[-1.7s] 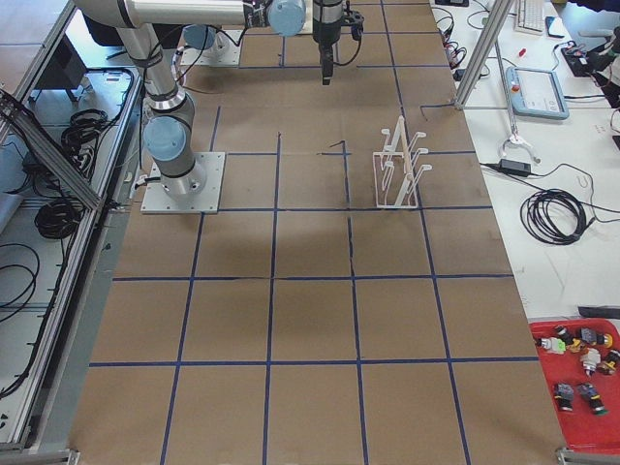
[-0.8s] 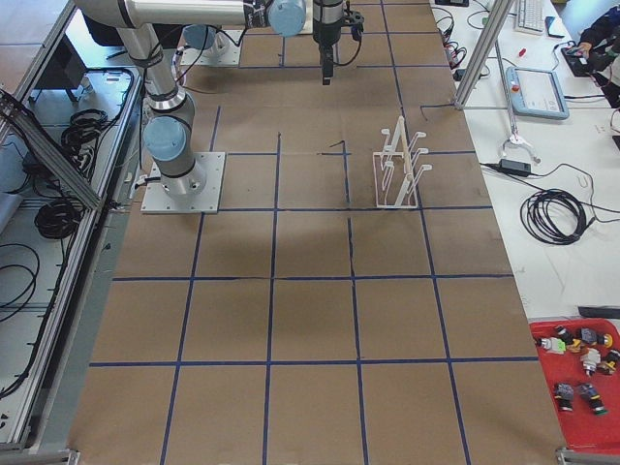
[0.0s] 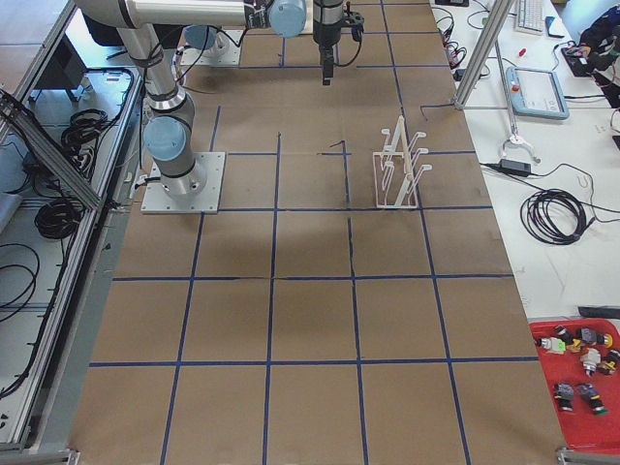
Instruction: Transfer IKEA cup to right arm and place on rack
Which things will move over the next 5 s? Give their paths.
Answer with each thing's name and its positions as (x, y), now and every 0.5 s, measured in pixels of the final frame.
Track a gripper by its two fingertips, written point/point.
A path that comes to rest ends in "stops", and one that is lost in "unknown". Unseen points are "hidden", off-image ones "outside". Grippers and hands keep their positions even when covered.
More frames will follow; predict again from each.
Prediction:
robot's left gripper: outside outside outside outside outside/(332, 5) (331, 7)/(331, 18) (325, 14)/(326, 25) (326, 14)/(327, 24) (328, 19)/(328, 20) (334, 4)/(334, 4) outside
robot's right gripper: (324, 65)/(326, 84) (324, 64)/(326, 83) (334, 60)/(336, 80) (355, 45)/(352, 68) (361, 39)/(356, 64) (365, 23)/(357, 52) (368, 11)/(359, 40) (369, 14)/(360, 43) (366, 15)/(357, 43) stops

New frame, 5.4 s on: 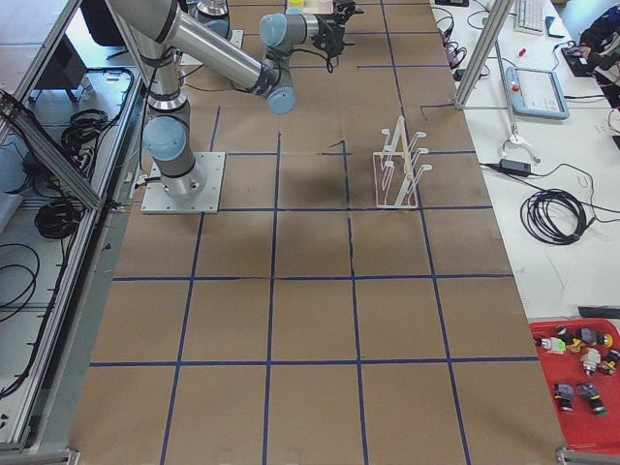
white cup: hidden hidden hidden (384, 3) (373, 12) (361, 21) (358, 25) stops
robot's left gripper: outside outside outside outside (354, 15)/(354, 15) (350, 22)/(350, 22) stops

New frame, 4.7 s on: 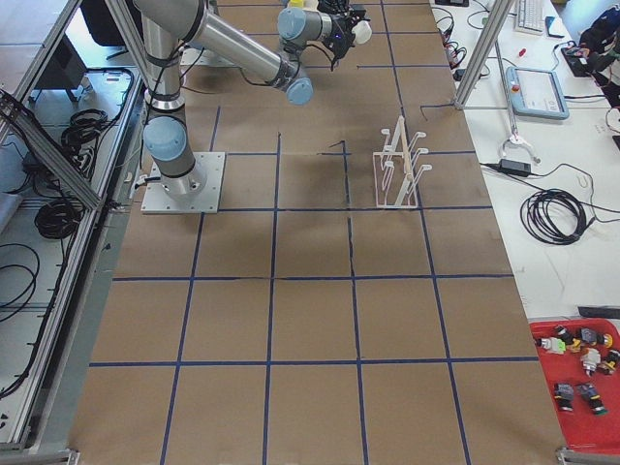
white cup: (358, 28) (359, 28) (360, 28) (360, 29) (360, 29) (368, 33) (384, 47) (398, 66) (410, 85) (420, 100) (428, 112)
robot's left gripper: (348, 25)/(347, 26) (348, 25)/(348, 25) (348, 25)/(348, 25) (350, 24)/(347, 24) (355, 19)/(338, 21) (359, 14)/(343, 17) (363, 13)/(355, 20) (365, 3)/(365, 14) outside outside outside
robot's right gripper: (369, 22)/(355, 44) (370, 22)/(356, 44) (369, 23)/(359, 41) (369, 23)/(359, 40) (369, 23)/(359, 40) (374, 24)/(364, 41) (396, 37)/(386, 55) (409, 55)/(403, 77) (418, 75)/(416, 96) (432, 91)/(435, 108) (433, 101)/(438, 116)

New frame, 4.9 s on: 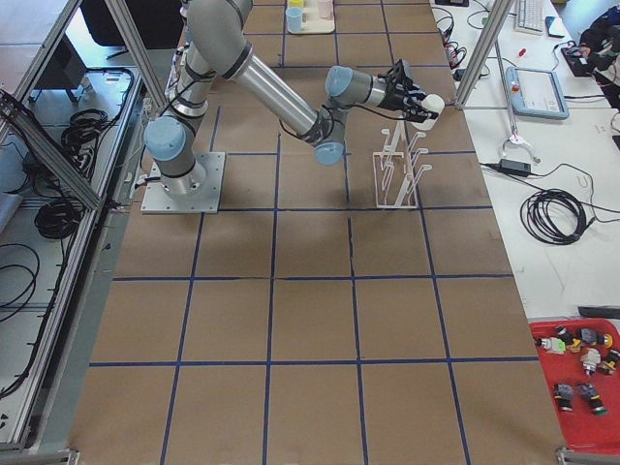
white cup: (428, 111) (427, 117) (426, 123) (423, 130) (420, 136) (418, 143) stops
robot's left gripper: outside outside outside outside/(295, 0) (297, 7)/(297, 18) (294, 15)/(294, 25) (294, 16)/(294, 24) (295, 22)/(295, 22) (301, 7)/(301, 8) outside outside
robot's right gripper: (433, 100)/(438, 115) (432, 110)/(436, 125) (430, 114)/(435, 129) (428, 112)/(433, 132) (429, 99)/(434, 119) (426, 55)/(432, 78) (401, 25)/(406, 51) (375, 18)/(377, 48) (362, 11)/(359, 43) (358, 18)/(350, 47) (356, 24)/(346, 49)

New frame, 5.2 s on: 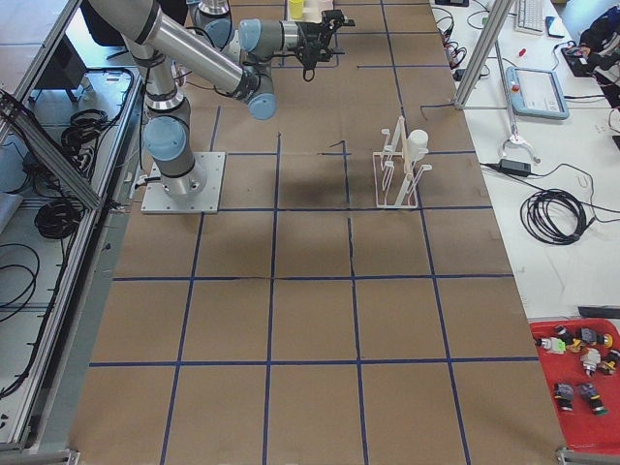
robot's left gripper: outside outside outside (380, 0)/(379, 0) (363, 18)/(362, 18) (357, 25)/(356, 26) stops
robot's right gripper: (355, 26)/(346, 51) (353, 27)/(343, 51) (353, 39)/(340, 61) (353, 39)/(340, 61) (353, 38)/(339, 60) (349, 32)/(336, 54) (353, 26)/(341, 50) (363, 26)/(348, 48) (371, 23)/(356, 45) (375, 24)/(360, 46) (376, 21)/(361, 43)

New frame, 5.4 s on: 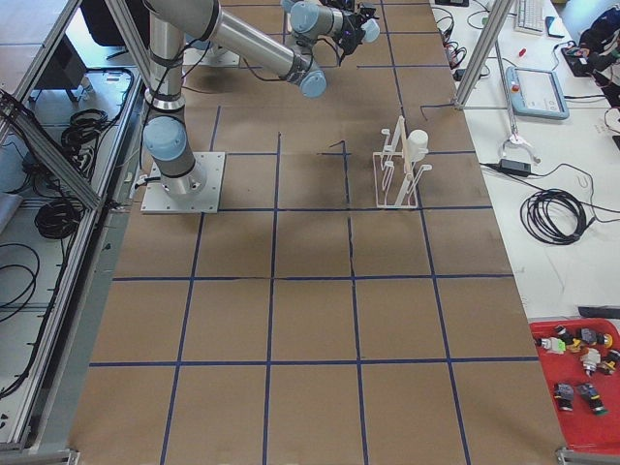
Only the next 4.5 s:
light blue cup: (367, 27) (367, 28) (367, 28) (367, 28) (368, 29) (374, 33) (389, 49) (405, 67) (420, 93) (430, 125)
robot's left gripper: (356, 26)/(355, 27) (356, 26)/(355, 26) (356, 26)/(355, 26) (361, 24)/(352, 27) (365, 17)/(346, 23) (373, 1)/(359, 7) outside/(377, 3) outside outside outside
robot's right gripper: (377, 20)/(362, 42) (377, 21)/(363, 41) (376, 23)/(365, 39) (376, 23)/(365, 39) (376, 23)/(365, 38) (382, 25)/(371, 41) (398, 37)/(389, 56) (415, 58)/(410, 79) (429, 86)/(427, 106) (439, 116)/(438, 134)

